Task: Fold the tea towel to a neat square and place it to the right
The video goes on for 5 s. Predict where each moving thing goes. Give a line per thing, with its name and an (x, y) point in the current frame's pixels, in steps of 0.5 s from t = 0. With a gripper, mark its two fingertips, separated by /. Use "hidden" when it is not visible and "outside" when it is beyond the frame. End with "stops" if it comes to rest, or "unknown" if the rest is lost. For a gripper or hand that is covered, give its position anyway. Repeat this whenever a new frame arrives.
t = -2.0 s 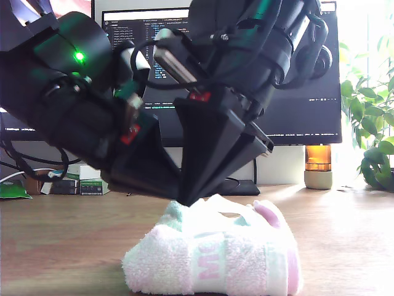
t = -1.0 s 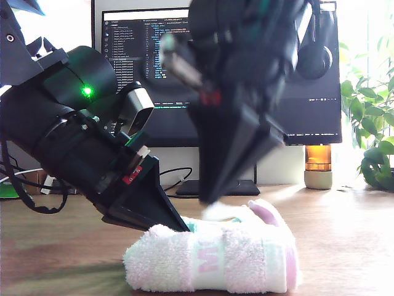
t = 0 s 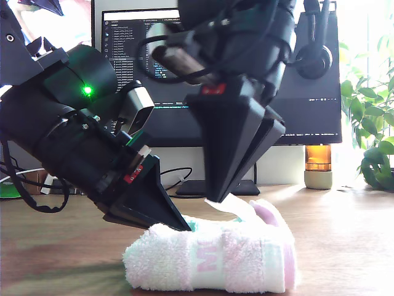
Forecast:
pink and white tea towel: (215, 250) (215, 250) (215, 251) (215, 252) (215, 251) (215, 250) (215, 250) (215, 250) (215, 250) (214, 250) (228, 239)
left gripper: (191, 234)/(188, 232) (192, 233)/(188, 232) (192, 233)/(188, 232) (193, 232)/(189, 230) (196, 209)/(192, 208) (180, 159)/(177, 158) (140, 114)/(137, 112) (105, 128)/(106, 122) (86, 162)/(90, 153) (79, 173)/(84, 163) (74, 180)/(79, 170)
right gripper: (213, 201)/(219, 202) (230, 207)/(236, 207) (245, 218)/(251, 217) (257, 236)/(263, 234) (252, 231)/(258, 229) (218, 167)/(223, 165) (208, 109)/(214, 108) (234, 118)/(239, 119) (231, 155)/(236, 158) (205, 205)/(210, 207) (229, 236)/(237, 236)

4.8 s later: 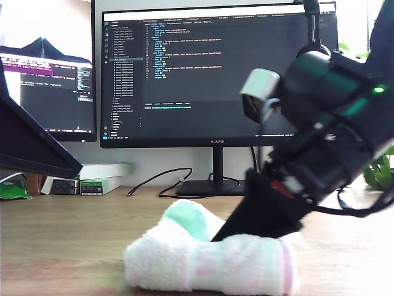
pink and white tea towel: (212, 250) (252, 221) (348, 215) (384, 220) (393, 224) stops
left gripper: (76, 176)/(82, 166) (70, 184)/(76, 175) (67, 186)/(73, 176) (67, 185)/(74, 176) (69, 183)/(75, 174) (74, 174)/(80, 165) (61, 154)/(65, 146) (32, 131)/(35, 124) outside outside outside
right gripper: (207, 245)/(213, 246) (262, 221)/(274, 222) (349, 211)/(358, 212) (389, 215)/(393, 216) (393, 217)/(393, 218) outside outside outside outside outside outside

